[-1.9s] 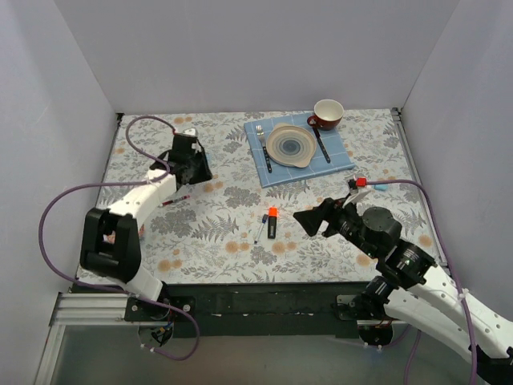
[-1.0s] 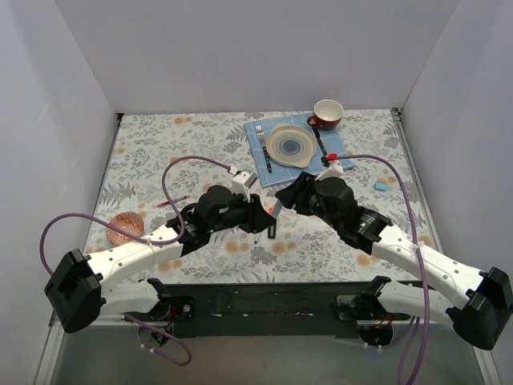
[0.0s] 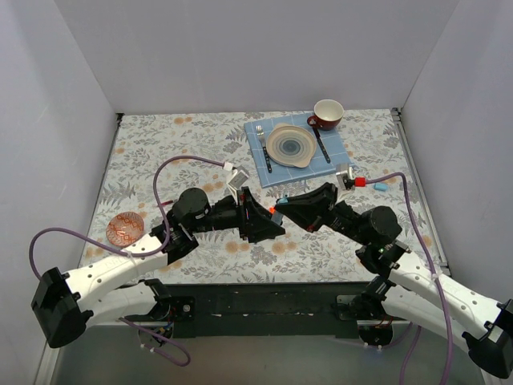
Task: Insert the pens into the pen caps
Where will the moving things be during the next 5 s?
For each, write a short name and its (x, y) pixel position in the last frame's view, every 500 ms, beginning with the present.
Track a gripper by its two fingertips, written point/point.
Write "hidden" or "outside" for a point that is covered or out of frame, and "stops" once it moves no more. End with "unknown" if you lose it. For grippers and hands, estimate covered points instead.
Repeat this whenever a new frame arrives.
light blue highlighter: (277, 216) (280, 219) (270, 191) (258, 187) (248, 183) (243, 180) (243, 180) (240, 179) (251, 187) (273, 202) (286, 201)
light blue cap: (381, 187) (381, 187) (381, 187) hidden hidden hidden (377, 189) (372, 195) (342, 186) (306, 171) (303, 167)
robot's left gripper: (283, 223)/(285, 231) (285, 233)/(285, 235) (274, 202)/(276, 204) (259, 200)/(261, 201) (245, 193)/(248, 195) (244, 193)/(247, 195) (243, 194)/(247, 196) (242, 192)/(245, 194) (242, 193)/(245, 195) (273, 215)/(276, 217) (289, 217)/(291, 219)
robot's right gripper: (276, 202)/(277, 201) (278, 209)/(278, 207) (293, 192)/(304, 188) (349, 172)/(364, 178) (374, 175)/(387, 190) (381, 177)/(390, 192) (379, 183)/(386, 195) (378, 192)/(382, 196) (326, 192)/(331, 193) (301, 174)/(304, 174) (298, 170)/(302, 169)

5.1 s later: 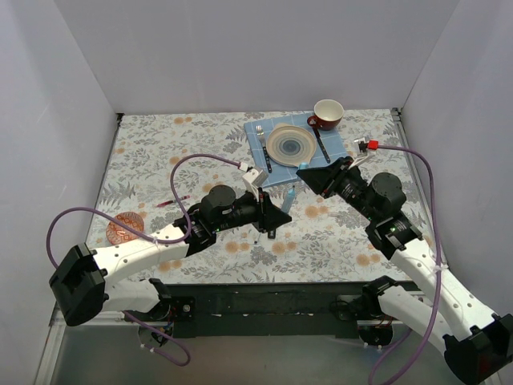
light blue highlighter: (288, 201) (288, 201) (288, 201) (290, 201) (293, 201) (292, 197) (289, 191) (266, 184) (254, 213) (247, 226) (242, 229)
light blue cap: (303, 167) (298, 171) (294, 175) (297, 179) (299, 184) (298, 182) (293, 178) (268, 169) (256, 201) hidden hidden
robot's left gripper: (289, 216)/(292, 218) (290, 214)/(292, 216) (289, 214)/(292, 216) (289, 216)/(291, 218) (291, 213)/(294, 215) (292, 215)/(295, 216) (288, 207)/(291, 208) (270, 198)/(273, 200) (251, 228)/(254, 229) (248, 239)/(251, 239) (235, 228)/(250, 227)
robot's right gripper: (299, 170)/(302, 169) (295, 174)/(299, 173) (289, 179)/(293, 178) (289, 186)/(293, 186) (293, 187)/(297, 187) (295, 189)/(299, 190) (287, 196)/(296, 198) (283, 195)/(300, 193) (290, 199)/(307, 196) (299, 202)/(315, 199) (302, 203)/(318, 200)

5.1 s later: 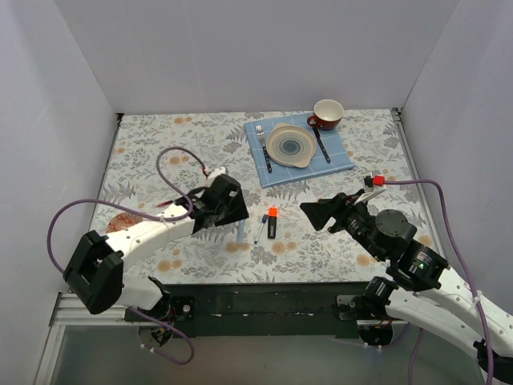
thin red pen: (173, 201) (173, 201) (173, 201) (173, 201) (173, 202) (181, 201) (227, 191) (249, 200) (253, 201) (255, 201) (253, 197)
robot's left gripper: (230, 217)/(245, 212) (184, 174)/(189, 161) (171, 193)/(175, 183) (174, 203)/(178, 194) (174, 205)/(176, 200) (179, 204)/(180, 202) (229, 193)/(230, 192) (250, 205)/(250, 205) (254, 207)/(254, 207) (256, 208)/(258, 209) (259, 212)/(259, 212)
robot's right gripper: (301, 204)/(318, 200) (302, 209)/(317, 205) (302, 208)/(318, 205) (302, 208)/(317, 204) (302, 208)/(317, 204) (295, 209)/(311, 206) (292, 181)/(311, 179) (264, 186)/(276, 185) (252, 193)/(257, 192) (252, 190)/(252, 190) (251, 192)/(257, 190)

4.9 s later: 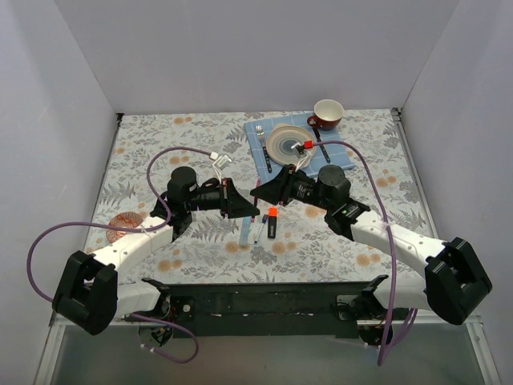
thin red pen: (256, 201) (238, 176) (224, 174) (220, 173) (220, 173) (220, 173) (221, 174) (246, 197) (284, 232) (302, 240) (307, 234)
clear pen cap: hidden (336, 214) (336, 214) (336, 214) (336, 214) (336, 214) (336, 217) (334, 214) (324, 200) (315, 195) (313, 203)
robot's left gripper: (259, 211)/(259, 212) (243, 187)/(244, 187) (226, 182)/(228, 182) (225, 183)/(226, 183) (225, 183)/(227, 183) (225, 183)/(227, 184) (225, 183)/(227, 184) (250, 203)/(252, 204) (292, 251)/(293, 252) (305, 250)/(306, 250) (309, 246)/(309, 247)
robot's right gripper: (251, 191)/(255, 189) (301, 186)/(316, 188) (341, 210)/(354, 220) (333, 198)/(339, 210) (334, 204)/(338, 214) (335, 212)/(338, 217) (339, 216)/(339, 216) (340, 222)/(340, 222) (325, 191)/(325, 191) (316, 195)/(316, 195) (315, 200)/(315, 200)

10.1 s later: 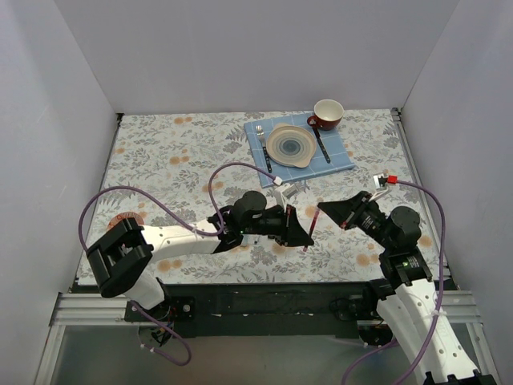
thin red pen: (312, 230) (306, 224) (297, 216) (297, 217) (298, 218) (300, 222) (302, 223) (302, 220) (294, 216) (287, 212) (274, 205)
clear pen cap: (317, 209) (312, 201) (303, 192) (302, 193) (303, 194) (304, 199) (308, 202) (308, 200) (301, 196) (294, 193) (278, 183)
robot's left gripper: (312, 239)/(313, 240) (310, 226)/(312, 226) (299, 227)/(300, 228) (299, 227)/(300, 229) (301, 228)/(302, 229) (302, 233)/(303, 234) (303, 232)/(305, 232) (303, 225)/(305, 225) (304, 216)/(306, 216) (295, 202)/(297, 203) (262, 199)/(264, 200)
robot's right gripper: (319, 204)/(319, 204) (313, 206)/(318, 207) (308, 185)/(314, 182) (302, 185)/(307, 182) (298, 186)/(301, 182) (301, 192)/(301, 192) (307, 195)/(307, 195) (313, 195)/(313, 195) (306, 195)/(306, 195) (297, 198)/(301, 197) (294, 201)/(306, 197)

